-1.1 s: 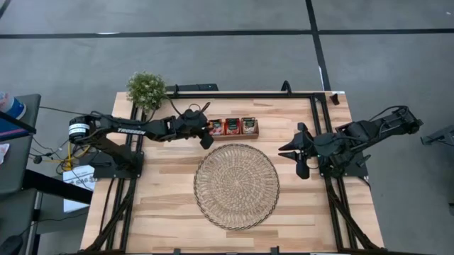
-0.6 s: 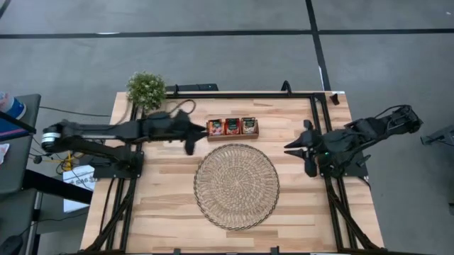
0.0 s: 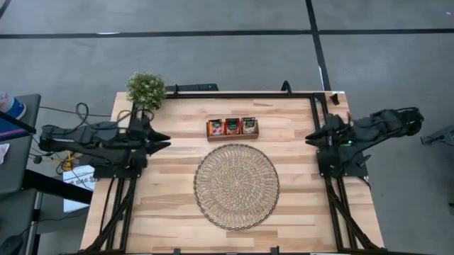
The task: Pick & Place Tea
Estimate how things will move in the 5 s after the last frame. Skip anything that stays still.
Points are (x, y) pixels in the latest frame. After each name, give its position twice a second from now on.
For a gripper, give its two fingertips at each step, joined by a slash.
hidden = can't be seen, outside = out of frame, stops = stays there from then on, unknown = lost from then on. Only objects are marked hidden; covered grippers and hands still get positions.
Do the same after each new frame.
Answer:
robot's left gripper: (171, 137)/(171, 142) (175, 145)/(174, 150) (174, 143)/(174, 148) (177, 146)/(176, 151) stops
robot's right gripper: (304, 143)/(304, 140) (302, 152)/(301, 149) (304, 152)/(303, 149) (294, 162)/(293, 159) (291, 164)/(290, 161) (288, 164)/(287, 161) (286, 159)/(285, 156) stops

